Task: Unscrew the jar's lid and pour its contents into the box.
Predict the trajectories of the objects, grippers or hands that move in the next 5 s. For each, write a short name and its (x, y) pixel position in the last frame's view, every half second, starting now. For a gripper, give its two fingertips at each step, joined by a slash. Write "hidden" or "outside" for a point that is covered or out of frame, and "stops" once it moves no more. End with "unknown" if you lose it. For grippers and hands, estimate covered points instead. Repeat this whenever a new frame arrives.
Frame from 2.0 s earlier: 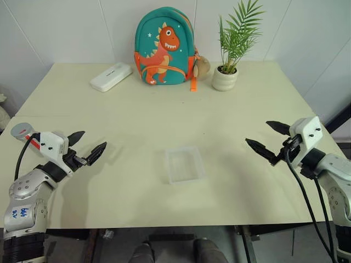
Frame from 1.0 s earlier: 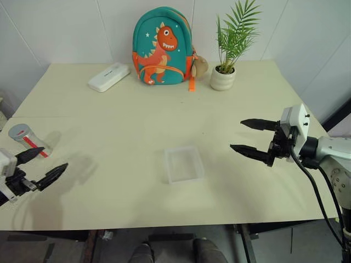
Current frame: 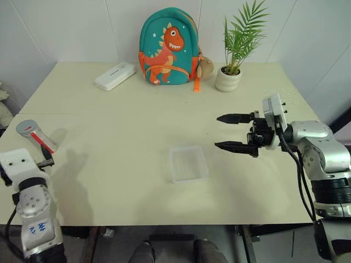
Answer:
silver jar with red stripe: (38, 138) (38, 138) (38, 138) (37, 139) (37, 138) (38, 137) (100, 130) (150, 129) (177, 133) (183, 135) (183, 134)
gray lid with red arrow: (26, 127) (26, 127) (26, 127) (24, 128) (26, 127) (27, 127) (95, 117) (149, 115) (176, 119) (183, 120) (184, 120)
left gripper: (4, 155)/(41, 144) (22, 149)/(54, 139) (19, 142)/(48, 131) (11, 138)/(39, 128) (15, 137)/(40, 128) (19, 135)/(41, 128) (91, 121)/(107, 124) (148, 116)/(159, 127) (177, 121)/(185, 134) (184, 122)/(191, 137) (185, 122)/(191, 137)
right gripper: (216, 119)/(214, 144) (215, 117)/(212, 141) (216, 116)/(212, 141) (217, 115)/(212, 139) (217, 115)/(212, 138) (217, 114)/(211, 138) (211, 107)/(200, 131) (205, 101)/(188, 123) (195, 98)/(173, 114) (185, 107)/(165, 121) (183, 110)/(168, 121)

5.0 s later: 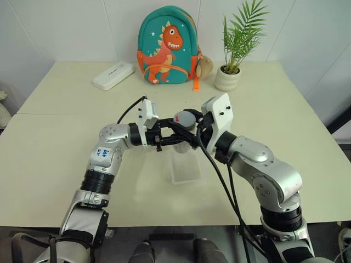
silver jar with red stripe: (183, 134) (181, 136) (179, 135) (179, 138) (182, 140) (184, 140) (178, 137) (181, 137) (180, 139) (176, 138) (172, 137)
gray lid with red arrow: (184, 120) (184, 123) (183, 123) (181, 127) (183, 129) (185, 128) (178, 124) (181, 123) (181, 125) (176, 124) (172, 123)
left gripper: (185, 122)/(191, 137) (183, 123)/(188, 140) (180, 124)/(185, 141) (182, 127)/(186, 145) (185, 130)/(190, 147) (187, 130)/(192, 147) (182, 127)/(187, 145) (183, 127)/(190, 145) (183, 128)/(190, 146) (179, 127)/(186, 145) (175, 126)/(182, 143)
right gripper: (183, 110)/(168, 121) (180, 113)/(167, 128) (177, 113)/(168, 131) (175, 117)/(167, 136) (171, 114)/(161, 137) (168, 107)/(156, 138) (174, 109)/(165, 139) (174, 103)/(164, 132) (174, 106)/(164, 132) (184, 106)/(174, 132) (199, 105)/(186, 130)

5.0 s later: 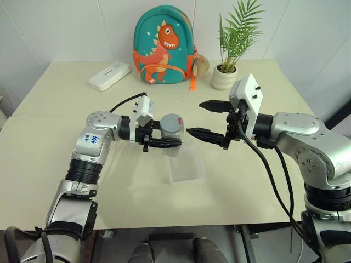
right gripper: (199, 105)/(186, 130) (170, 105)/(157, 130) (164, 107)/(150, 132) (174, 105)/(161, 130) (191, 108)/(177, 132) (197, 99)/(181, 123) (172, 103)/(157, 126) (167, 106)/(151, 127) (173, 108)/(157, 129) (181, 110)/(166, 132) (190, 111)/(175, 134)

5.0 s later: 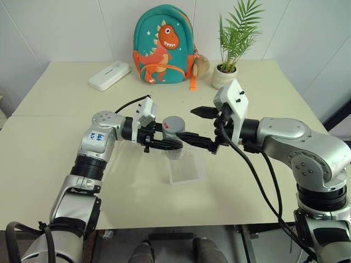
silver jar with red stripe: (174, 140) (174, 140) (176, 139) (177, 139) (177, 139) (177, 139) (176, 139) (173, 137) (161, 127) (157, 122) (164, 123)
gray lid with red arrow: (174, 125) (174, 125) (176, 125) (177, 125) (177, 125) (177, 125) (180, 119) (203, 107) (241, 135) (242, 156) (243, 163)
left gripper: (176, 128)/(183, 146) (176, 128)/(183, 146) (178, 128)/(185, 146) (179, 128)/(186, 147) (179, 128)/(186, 147) (179, 128)/(186, 146) (179, 127)/(186, 146) (175, 127)/(182, 145) (163, 117)/(170, 134) (161, 113)/(167, 128) (168, 117)/(174, 125)
right gripper: (190, 111)/(175, 134) (201, 112)/(186, 134) (190, 99)/(175, 122) (177, 107)/(163, 131) (175, 110)/(161, 133) (174, 113)/(164, 131) (177, 108)/(168, 125) (200, 96)/(189, 112) (242, 126)/(229, 136) (244, 149)/(231, 155) (248, 154)/(233, 166)

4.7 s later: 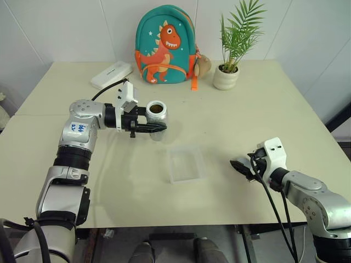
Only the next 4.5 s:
silver jar with red stripe: (157, 121) (169, 124) (180, 128) (185, 128) (192, 131) (183, 122) (161, 113) (152, 122) (150, 125) (146, 127)
left gripper: (160, 112)/(167, 127) (173, 121)/(179, 124) (185, 129)/(191, 122) (192, 132)/(197, 127) (199, 136)/(203, 136) (192, 125)/(191, 119) (164, 110)/(166, 105) (144, 115)/(160, 123) (143, 121)/(159, 132) (139, 125)/(153, 141)
right gripper: (247, 154)/(230, 161) (249, 154)/(235, 169) (251, 154)/(241, 178) (244, 149)/(233, 171) (237, 144)/(226, 166) (237, 141)/(226, 163) (236, 140)/(226, 162) (233, 139)/(224, 161) (234, 138)/(225, 161) (237, 140)/(228, 162)

